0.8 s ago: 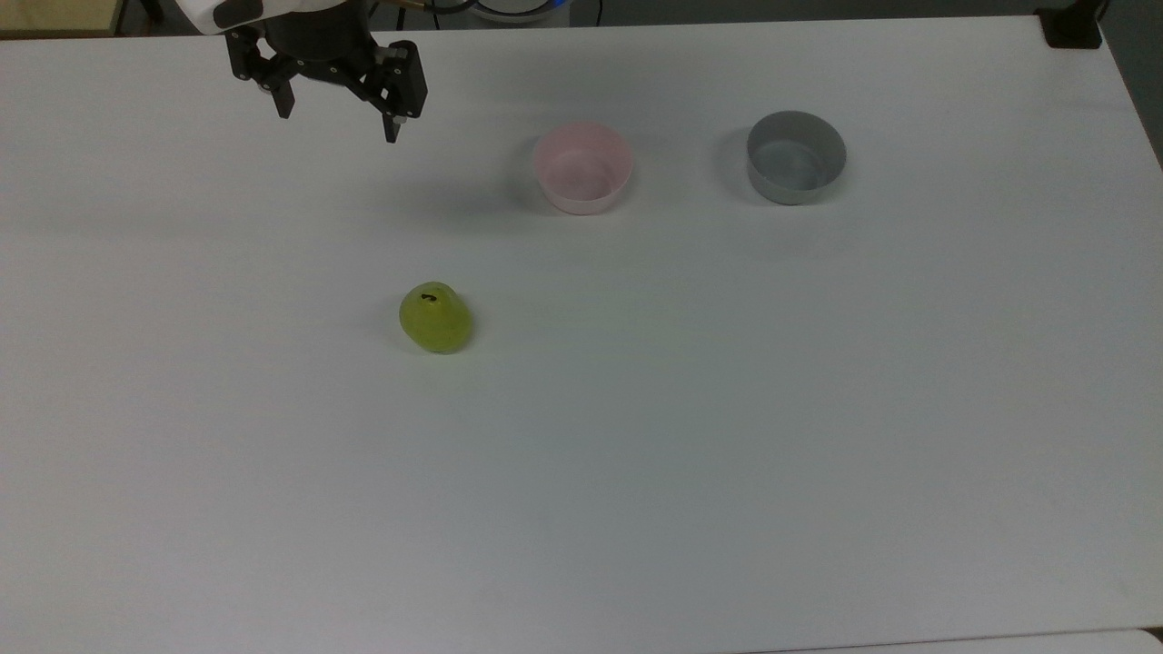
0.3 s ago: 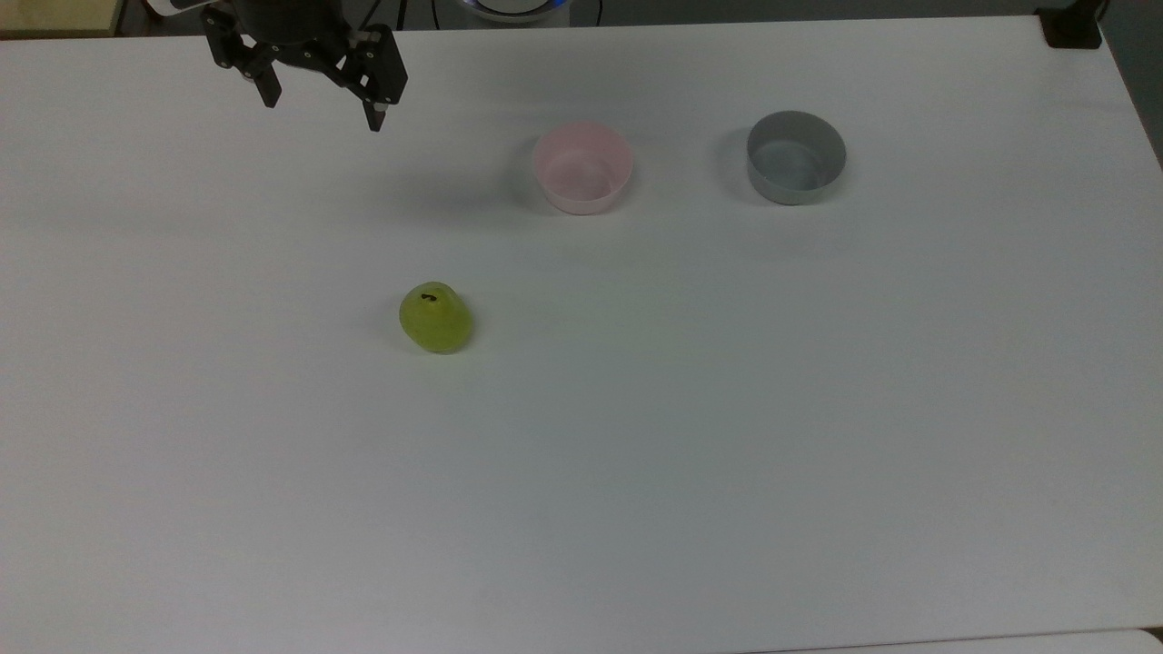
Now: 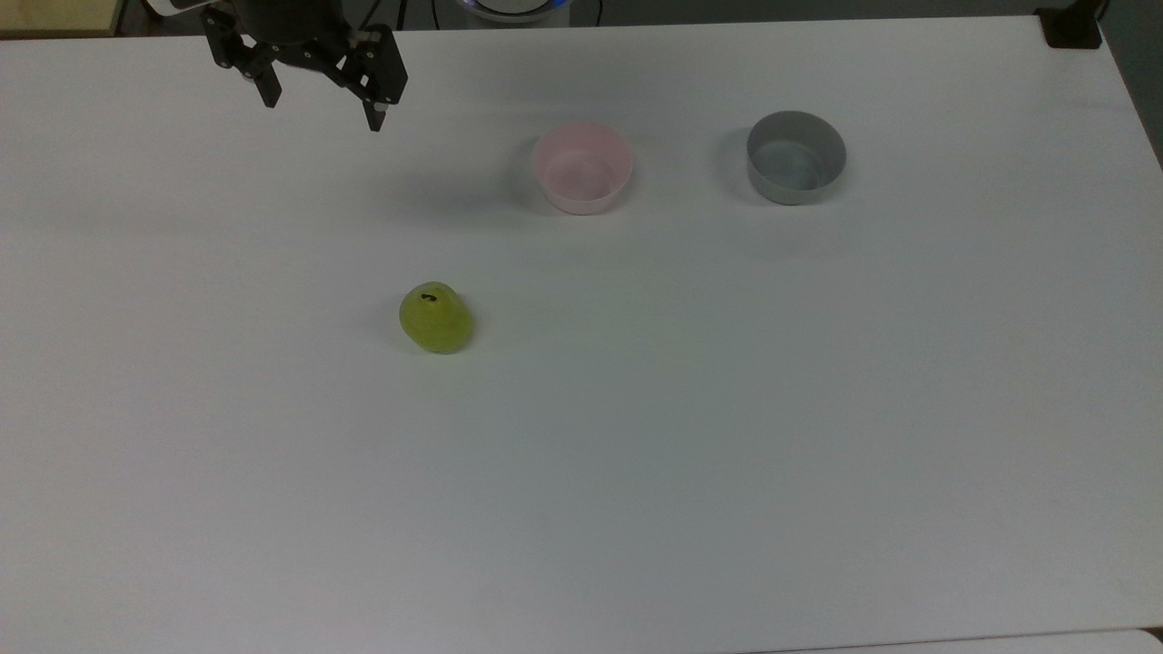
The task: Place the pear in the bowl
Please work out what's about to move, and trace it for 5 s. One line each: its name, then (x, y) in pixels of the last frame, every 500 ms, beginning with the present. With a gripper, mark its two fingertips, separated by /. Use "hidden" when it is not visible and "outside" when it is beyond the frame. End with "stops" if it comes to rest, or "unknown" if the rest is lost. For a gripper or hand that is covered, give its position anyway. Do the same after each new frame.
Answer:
green pear: (436, 318) (436, 318) (436, 318) (436, 318) (436, 318) (434, 319) (429, 320) (422, 298) (428, 257) (507, 194) (592, 137)
gripper: (281, 101)/(374, 122) (287, 112)/(381, 129) (332, 177)/(426, 180) (362, 243)/(450, 239) (391, 298)/(472, 290) (400, 310)/(463, 301) (402, 310)/(458, 301) (387, 290)/(446, 282) (385, 251)/(447, 242) (489, 174)/(548, 156) (562, 134)/(615, 111)

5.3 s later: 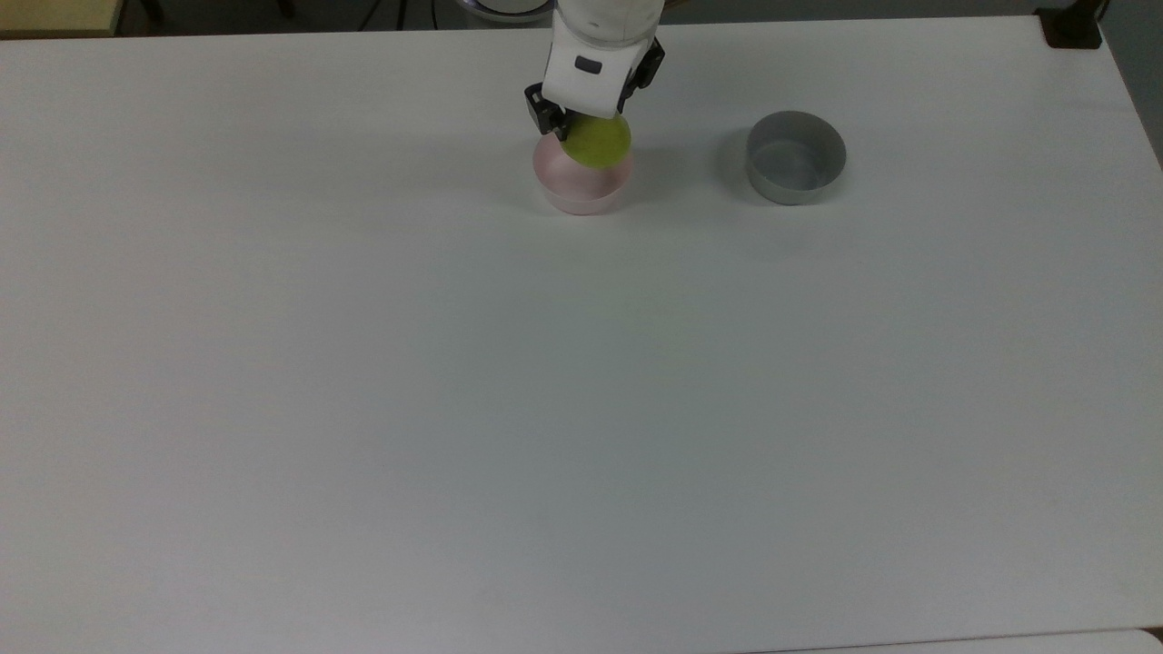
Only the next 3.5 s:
green pear: (596, 133) (591, 148) (588, 158) (577, 161) stops
gripper: (566, 131)/(615, 109) (563, 143)/(609, 121) (561, 158)/(606, 136) (554, 160)/(616, 130) (556, 157)/(623, 129) (482, 105)/(572, 91) (371, 77)/(470, 80) (310, 71)/(407, 81)

